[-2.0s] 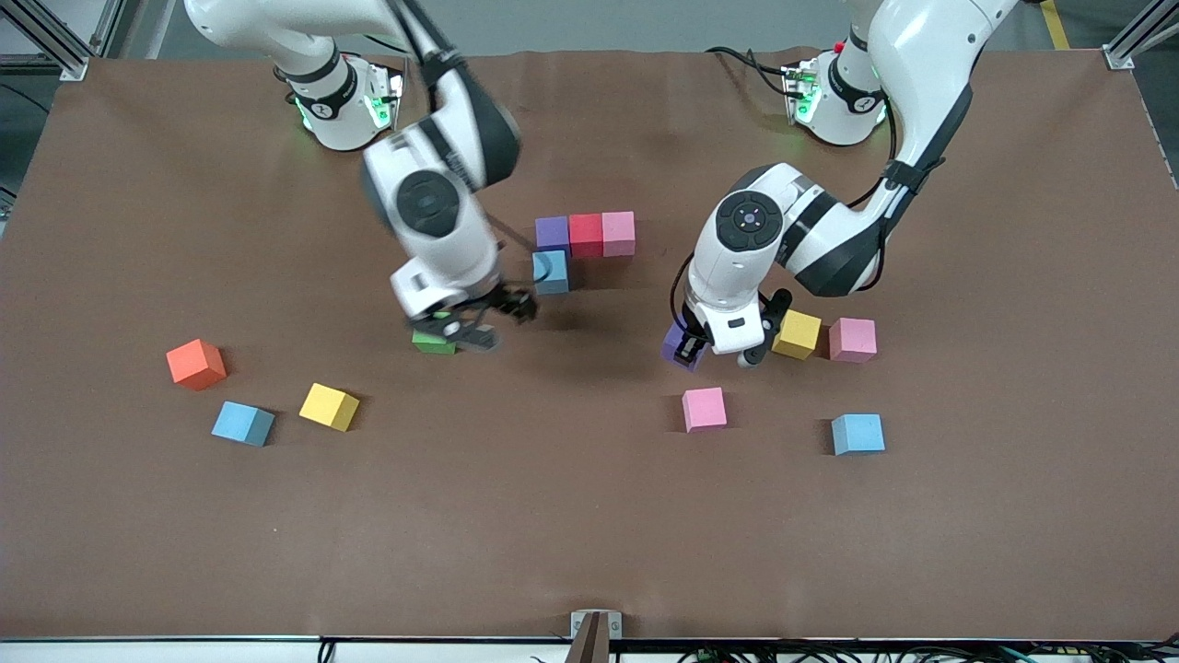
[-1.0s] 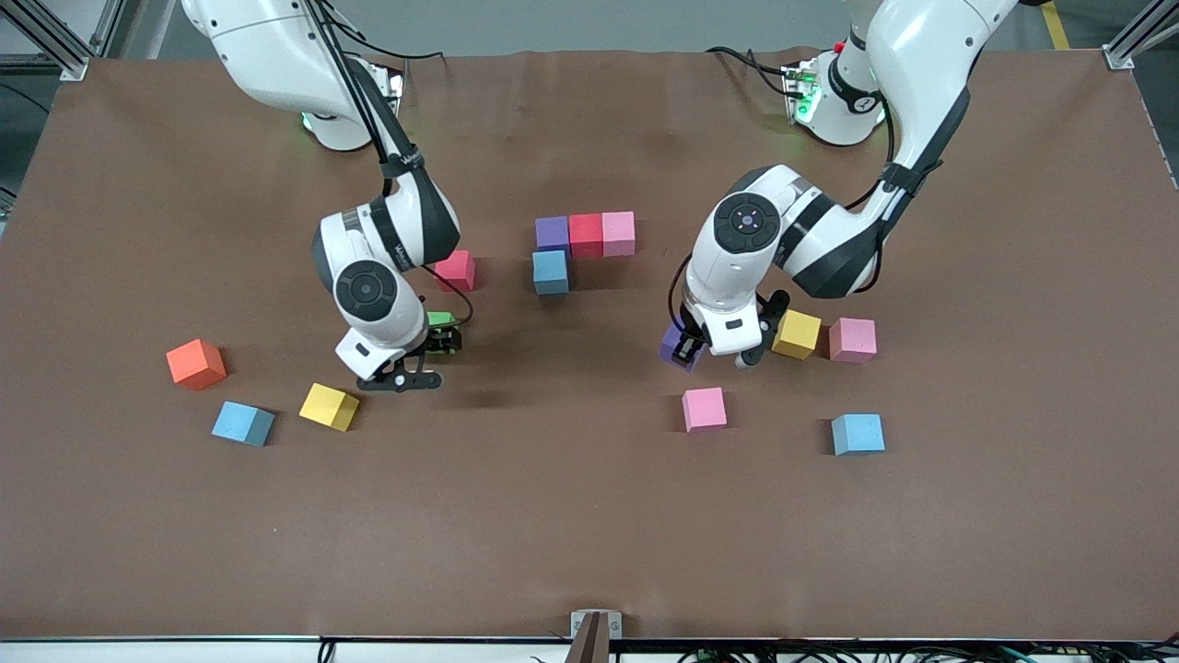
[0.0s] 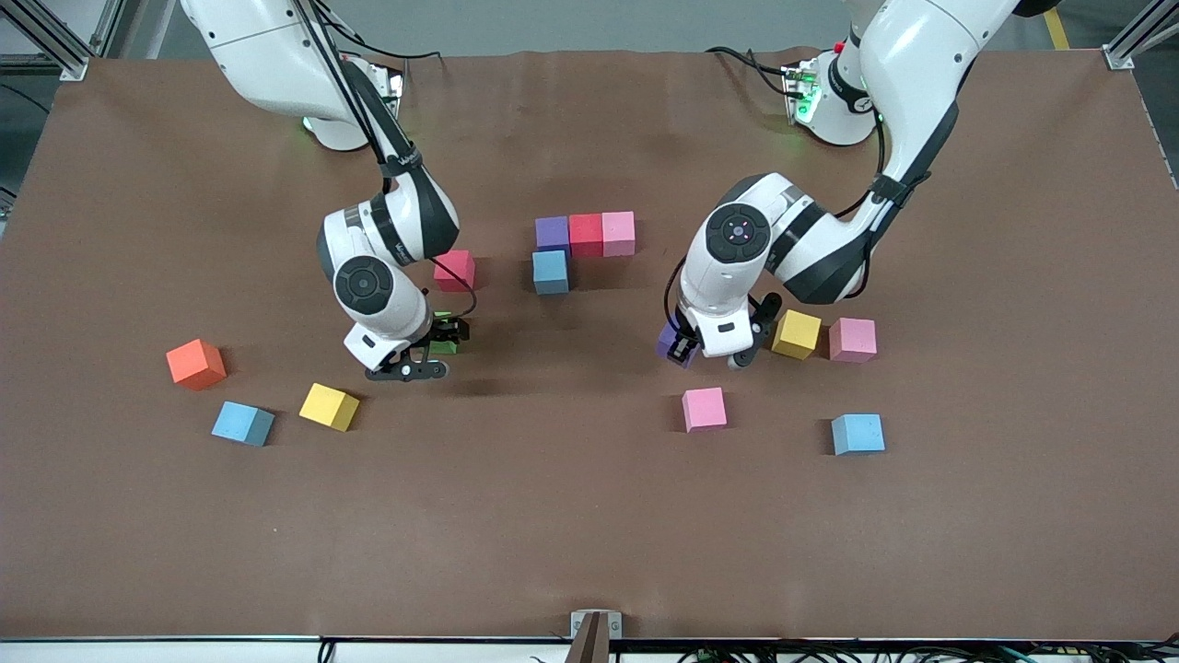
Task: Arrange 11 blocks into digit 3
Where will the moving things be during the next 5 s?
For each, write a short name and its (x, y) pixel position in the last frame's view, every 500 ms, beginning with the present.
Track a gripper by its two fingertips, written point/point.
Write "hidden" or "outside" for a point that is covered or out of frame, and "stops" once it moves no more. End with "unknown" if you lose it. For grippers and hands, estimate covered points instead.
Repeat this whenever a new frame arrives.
green block: (438, 333) (438, 333) (438, 335) (439, 335) (448, 339) (480, 348) (534, 340) (544, 328) (550, 318) stops
robot's right gripper: (407, 341)/(455, 339) (407, 339)/(455, 336) (413, 335)/(460, 332) (417, 335)/(457, 332) (426, 342)/(454, 340) (455, 349)/(485, 346) (521, 327)/(550, 328) (526, 324)/(555, 325) (533, 310)/(562, 310) stops

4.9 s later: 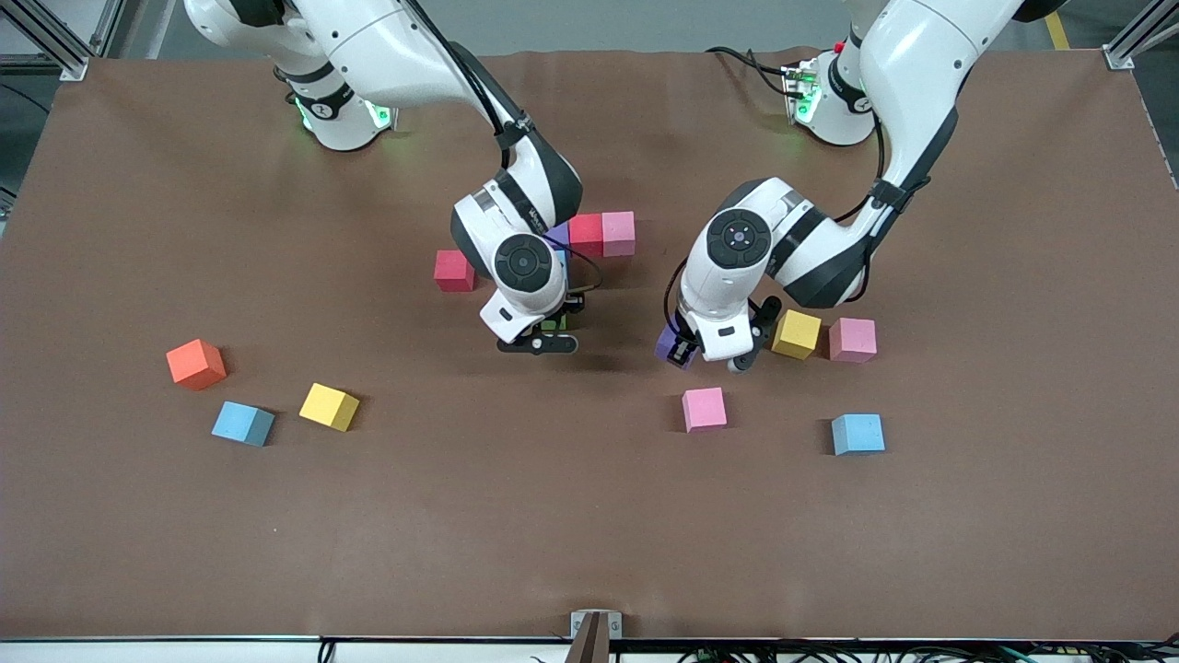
purple block: (676, 344) (676, 344) (676, 344) (676, 344) (676, 344) (676, 344) (676, 344) (676, 344) (676, 344) (672, 341) (651, 328)
robot's left gripper: (680, 354)/(694, 328) (680, 354)/(694, 328) (680, 354)/(694, 328) (679, 353)/(693, 327) (679, 353)/(693, 327) (679, 353)/(693, 327) (679, 353)/(693, 327) (679, 352)/(692, 327) (678, 352)/(692, 327) (678, 352)/(692, 327) (655, 336)/(665, 311)
robot's right gripper: (533, 309)/(561, 309) (535, 306)/(563, 306) (539, 302)/(566, 303) (537, 301)/(565, 302) (539, 300)/(566, 301) (539, 299)/(567, 300) (540, 298)/(568, 299) (541, 298)/(568, 299) (540, 299)/(568, 299) (527, 303)/(575, 304) (423, 351)/(477, 363)

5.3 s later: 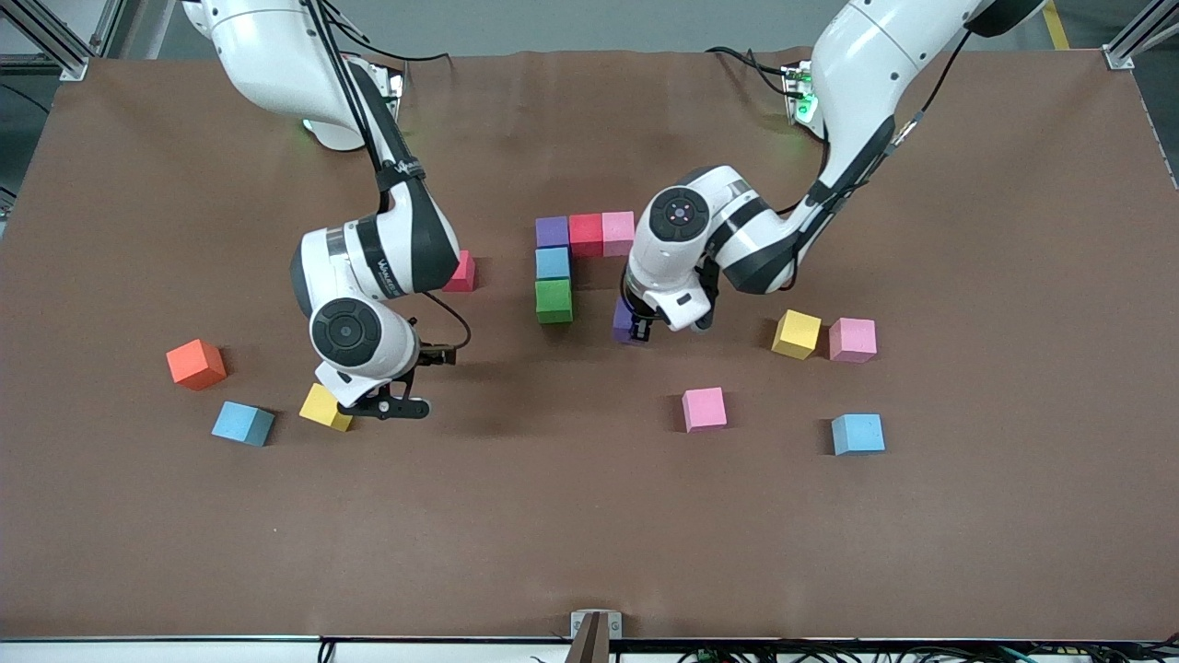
purple block: (632, 319) (605, 305) (601, 302) (594, 299) stops
red block: (455, 271) (455, 271) (455, 271) (455, 271) (456, 273) (456, 275) (453, 280) (446, 303) (458, 347) (489, 365) (517, 365)
robot's left gripper: (638, 330)/(642, 304) (611, 311)/(611, 285) (609, 310)/(609, 284) (602, 304)/(601, 279) (598, 308)/(596, 283) (596, 309)/(594, 284) (595, 312)/(593, 284) (596, 320)/(593, 277) (616, 329)/(618, 282) (698, 404)/(697, 353) (713, 423)/(732, 376)
robot's right gripper: (385, 355)/(439, 358) (402, 307)/(453, 299) (424, 288)/(470, 278) (423, 281)/(469, 272) (428, 276)/(474, 268) (429, 275)/(473, 268) (439, 274)/(465, 269) (425, 296)/(452, 294) (435, 342)/(465, 339) (472, 365)/(501, 362) (507, 365)/(536, 363)

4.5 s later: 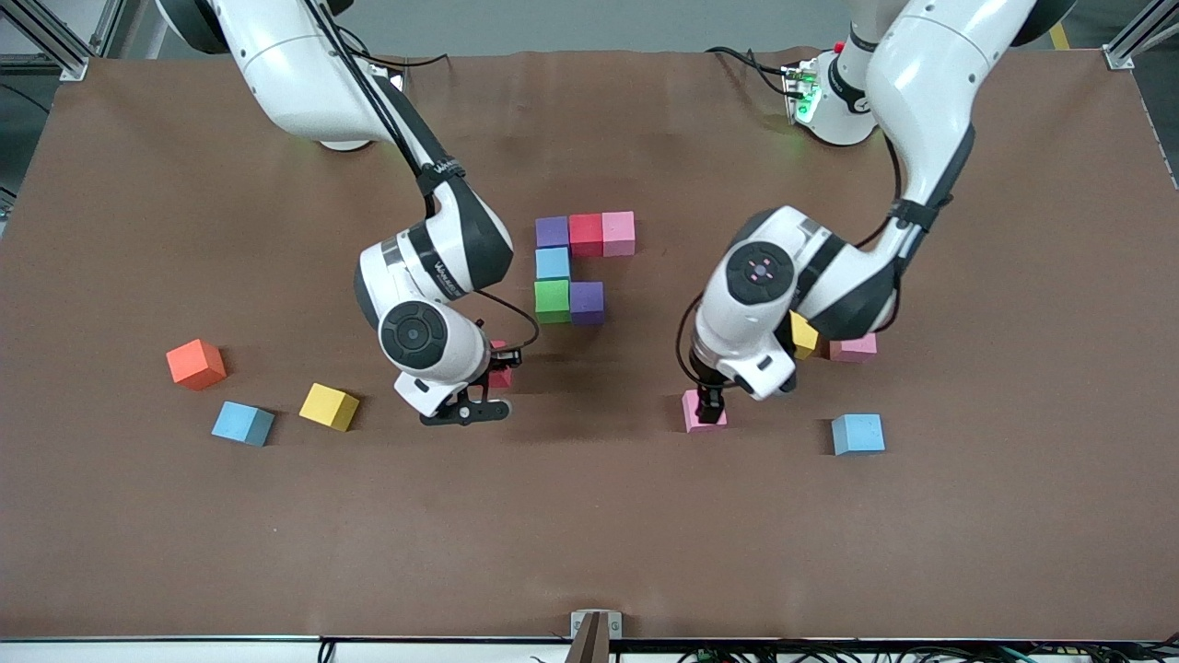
red block: (492, 367) (519, 365) (539, 362) (545, 357) hidden hidden hidden hidden hidden hidden hidden
pink block: (704, 409) (704, 409) (704, 409) (704, 409) (704, 410) (700, 404) (689, 382) (673, 355) (655, 341) (644, 325) (638, 315)
robot's left gripper: (703, 409)/(702, 357) (714, 425)/(735, 379) (705, 422)/(748, 397) (694, 420)/(740, 403) (691, 417)/(734, 400) (696, 416)/(722, 404) (684, 389)/(702, 370) (677, 363)/(688, 339) (666, 353)/(666, 328) (648, 333)/(645, 308) (648, 321)/(644, 297)
robot's right gripper: (474, 366)/(504, 363) (509, 364)/(538, 362) (529, 360)/(556, 357) (536, 356)/(563, 354) (537, 350)/(564, 348) (536, 348)/(563, 346) stops

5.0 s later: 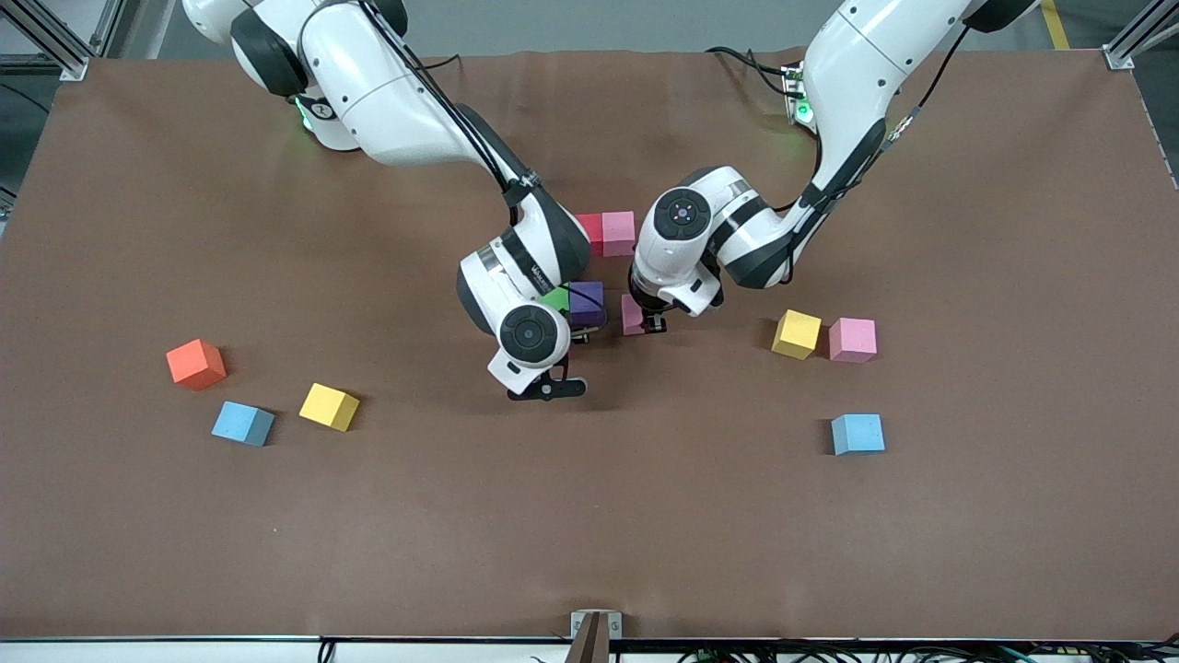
robot's left gripper: (647, 321)/(643, 297) (638, 316)/(633, 292) (634, 314)/(629, 290) (631, 311)/(627, 288) (631, 311)/(627, 287) (628, 308)/(624, 284) (628, 309)/(623, 281) (628, 313)/(622, 270) (640, 307)/(637, 261) (697, 350)/(703, 301) (771, 373)/(784, 323)
robot's right gripper: (539, 340)/(565, 337) (539, 340)/(565, 337) (539, 340)/(565, 337) (525, 338)/(572, 333) (515, 337)/(564, 333) (473, 351)/(527, 356) (365, 394)/(417, 411) (314, 410)/(362, 426) (293, 408)/(340, 424) (291, 404)/(338, 419) (295, 400)/(342, 415)

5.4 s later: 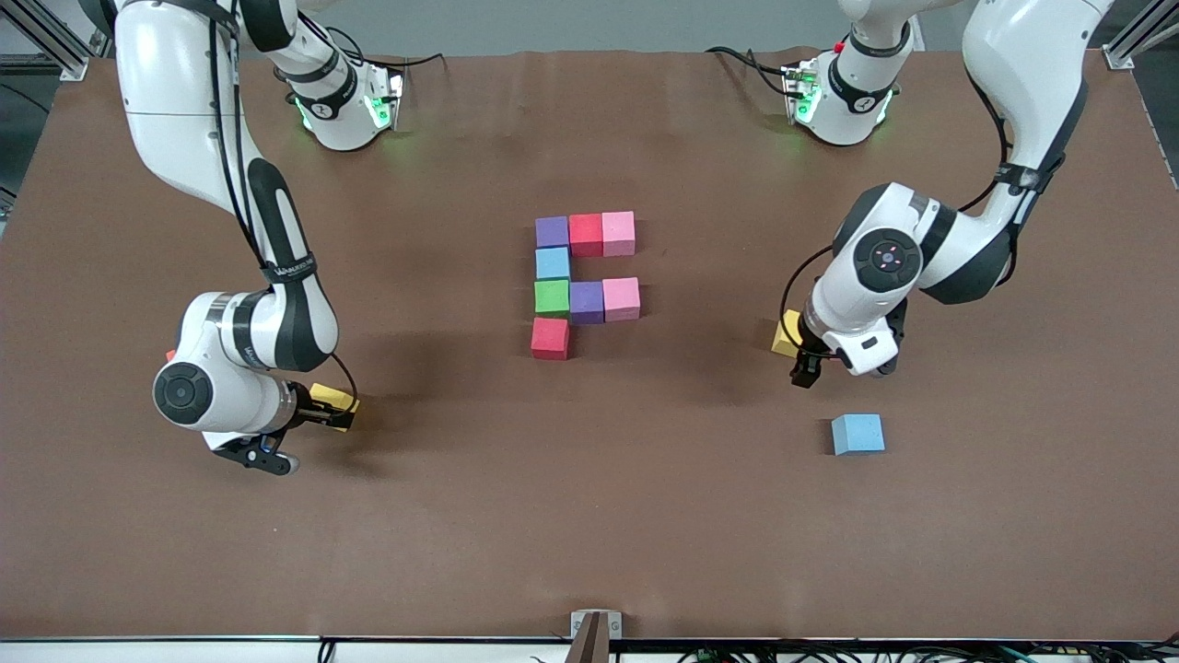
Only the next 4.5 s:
yellow block: (330, 407) (330, 407) (349, 412) (412, 409) (493, 393) (537, 383) (547, 379) stops
yellow block: (796, 333) (796, 333) (796, 333) (796, 333) (797, 336) (802, 356) (798, 374) (790, 385) (769, 387) (763, 387)
robot's left gripper: (798, 369)/(808, 322) (806, 357)/(817, 312) (803, 346)/(813, 302) (799, 343)/(810, 299) (801, 339)/(807, 311) (805, 365)/(812, 340) (802, 383)/(813, 357) (794, 397)/(811, 374) (774, 396)/(794, 376) (764, 396)/(784, 375)
robot's right gripper: (299, 403)/(345, 417) (301, 405)/(341, 417) (315, 411)/(342, 418) (392, 412)/(423, 412) (484, 392)/(515, 385) (518, 385)/(547, 380) (534, 379)/(563, 374) stops

